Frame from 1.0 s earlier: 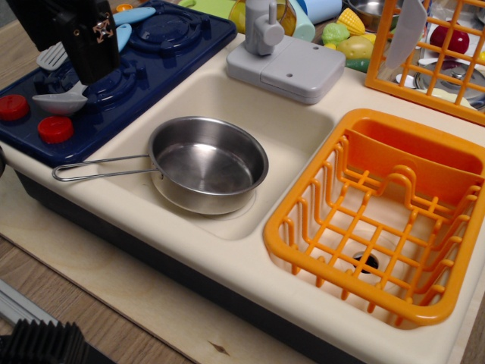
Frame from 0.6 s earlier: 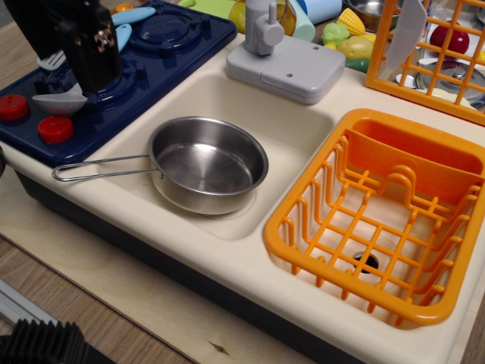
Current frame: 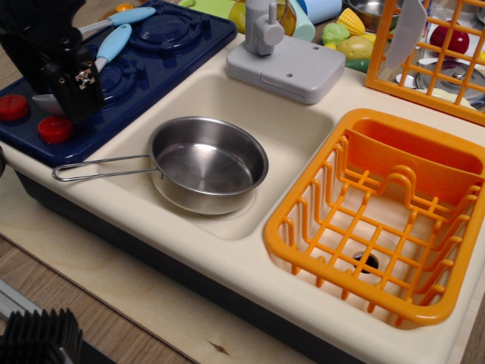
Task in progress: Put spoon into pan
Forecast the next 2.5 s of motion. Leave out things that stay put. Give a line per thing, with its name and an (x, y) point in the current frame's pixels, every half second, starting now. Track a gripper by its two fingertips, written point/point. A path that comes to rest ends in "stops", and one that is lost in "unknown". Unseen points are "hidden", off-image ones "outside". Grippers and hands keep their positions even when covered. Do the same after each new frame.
gray spoon with blue handle: (84, 75) (80, 75) (98, 70) (141, 55) (186, 89) (222, 127)
black robot gripper: (83, 119)/(55, 89) (86, 133)/(61, 105) (96, 121)/(78, 100) (133, 102)/(115, 82) (167, 104)/(145, 80) (192, 110)/(168, 83)

